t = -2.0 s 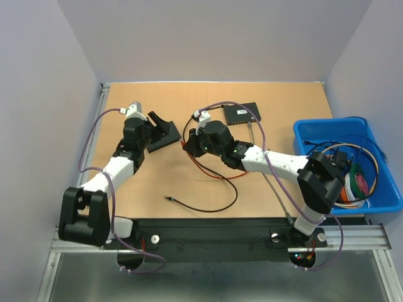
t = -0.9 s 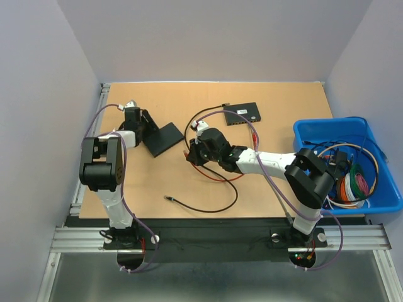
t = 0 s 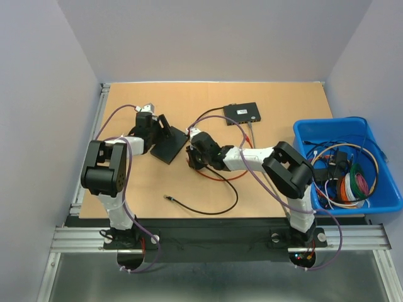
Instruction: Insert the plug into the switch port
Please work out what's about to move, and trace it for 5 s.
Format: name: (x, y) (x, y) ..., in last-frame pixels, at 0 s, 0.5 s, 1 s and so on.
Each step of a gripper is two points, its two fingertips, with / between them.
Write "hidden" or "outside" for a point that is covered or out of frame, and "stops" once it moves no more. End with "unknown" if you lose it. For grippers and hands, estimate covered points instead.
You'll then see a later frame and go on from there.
plain black network switch: (169, 145) (177, 145) (178, 144) (179, 144) (179, 143) (180, 141) (180, 140) (180, 139) (180, 138) (180, 137) (185, 144)
red ethernet cable: (227, 164) (227, 160) (227, 160) (227, 159) (227, 158) (227, 157) (227, 156) (228, 155) (228, 154) (228, 154) (230, 156)
black ethernet cable: (208, 167) (216, 166) (217, 166) (218, 166) (219, 166) (220, 165) (220, 164) stops
robot's left gripper: (162, 137)/(174, 132) (173, 136)/(185, 134) (175, 135)/(186, 133) (176, 135)/(187, 133) (178, 133)/(185, 132) (179, 131)/(185, 130) (180, 131)/(186, 130) (180, 130)/(186, 129) (179, 129)/(185, 128) (177, 128)/(183, 127) (180, 134)/(191, 132)
robot's right gripper: (191, 164)/(191, 164) (191, 159)/(191, 159) (192, 158)/(193, 158) (192, 157)/(193, 156) (192, 157)/(193, 157) (192, 155)/(193, 154) (193, 153)/(194, 153) (193, 151)/(194, 151) (193, 149)/(194, 149) (191, 147)/(192, 146) (191, 127)/(206, 120)

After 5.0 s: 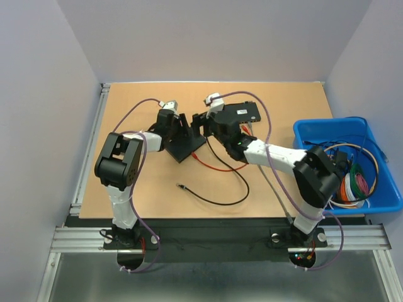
robot's left gripper: (180, 134)/(191, 132) (162, 137)/(175, 134) (143, 138)/(156, 133) (153, 154)/(165, 148) (173, 173)/(184, 167) (176, 178)/(186, 173) (178, 179)/(189, 173) (173, 187)/(185, 180) (179, 191)/(193, 184) (186, 184)/(198, 177) (190, 182)/(193, 181)
robot's right gripper: (191, 124)/(207, 117) (204, 77)/(222, 88) (217, 72)/(234, 89) (228, 69)/(244, 88) (242, 65)/(255, 85) (241, 67)/(254, 88) (242, 66)/(256, 86) (247, 63)/(260, 84) (254, 65)/(266, 86) (253, 64)/(266, 84) (259, 63)/(270, 84)

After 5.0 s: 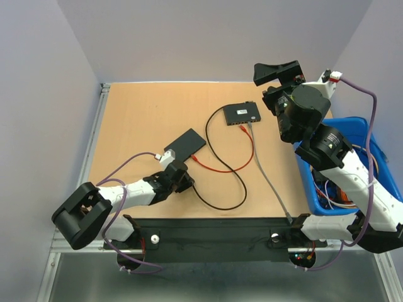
robot's left gripper: (190, 182)/(193, 181) (190, 182)/(192, 181) (186, 181)/(194, 178) (180, 179)/(193, 174) (160, 172)/(175, 165) (151, 164)/(165, 156) (148, 166)/(163, 159) (139, 163)/(152, 153) (136, 162)/(149, 152) stops
robot's right gripper: (259, 63)/(270, 84) (273, 64)/(285, 85) (218, 115)/(234, 116) (204, 147)/(219, 145) (195, 161)/(208, 156) (180, 179)/(188, 172) (182, 178)/(188, 172) (182, 182)/(188, 175) (181, 184)/(187, 178) (183, 183)/(188, 177) (185, 182)/(187, 179)

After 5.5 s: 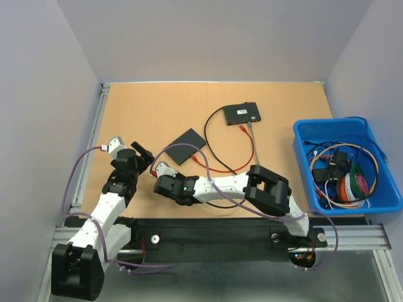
black ethernet cable: (221, 162) (229, 157) (228, 157) (226, 154) (225, 153) (224, 152) (225, 152) (225, 151) (227, 150) stops
robot's left gripper: (136, 163)/(149, 153) (141, 160)/(154, 151) (154, 146)/(166, 137) (165, 143)/(175, 137) (168, 144)/(177, 139) (168, 143)/(177, 139) (168, 143)/(177, 138) (169, 142)/(177, 139) (169, 141)/(177, 139) stops
robot's right gripper: (187, 181)/(188, 180) (208, 158)/(209, 158) (196, 171)/(197, 170) (191, 170)/(191, 169) (190, 168)/(191, 168) (188, 166)/(188, 166) (188, 165)/(189, 165) (189, 163)/(190, 163) stops

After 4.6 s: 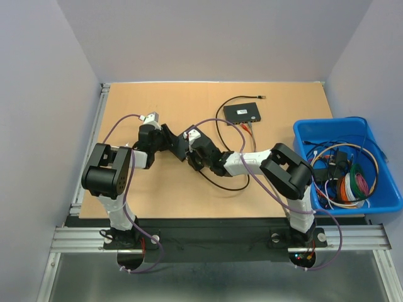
plain black network switch: (189, 143) (190, 142) (190, 141) (191, 140) (194, 141) (196, 141) (197, 142) (198, 142) (198, 142) (186, 144) (172, 145)
red ethernet cable: (234, 154) (235, 154) (235, 153) (236, 153) (238, 153) (240, 153) (240, 153) (241, 154) (241, 154) (218, 169) (196, 181)
black ethernet cable: (228, 148) (229, 148) (230, 147) (230, 145) (233, 143) (235, 142) (238, 143) (238, 143) (238, 143) (220, 154) (198, 159)
robot's left gripper: (171, 141)/(179, 138) (173, 140)/(181, 138) (173, 140)/(180, 138) (167, 136)/(175, 134) (170, 137)/(178, 135) (180, 139)/(191, 137) (170, 135)/(182, 132) (175, 155)/(187, 151) (180, 153)/(191, 149) (171, 143)/(182, 138) (157, 139)/(169, 134)
robot's right gripper: (189, 161)/(190, 161) (190, 162)/(191, 161) (191, 161)/(191, 161) (185, 156)/(185, 156) (182, 157)/(187, 153) (184, 161)/(195, 153) (186, 144)/(203, 136) (202, 126)/(218, 123) (198, 136)/(212, 132) (193, 144)/(204, 142) (178, 154)/(189, 152)

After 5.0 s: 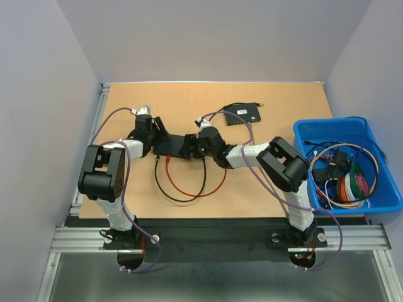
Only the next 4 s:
plain black network switch: (172, 145) (174, 137) (173, 118) (162, 115) stops
red ethernet cable: (196, 181) (200, 175) (200, 149) (181, 150) stops
black ethernet cable: (198, 159) (201, 152) (210, 133) (198, 134) stops
robot's left gripper: (157, 139)/(169, 134) (158, 133)/(169, 127) (156, 116)/(166, 110) (150, 108)/(159, 102) (141, 106)/(150, 100) (124, 88)/(137, 81) (150, 133)/(163, 128) (144, 140)/(157, 135) (134, 149)/(148, 143)
robot's right gripper: (178, 154)/(189, 152) (178, 142)/(190, 140) (176, 120)/(187, 120) (167, 121)/(178, 122) (165, 128)/(178, 127) (184, 122)/(202, 118) (239, 149)/(259, 150) (261, 155)/(281, 159) (270, 155)/(289, 162)

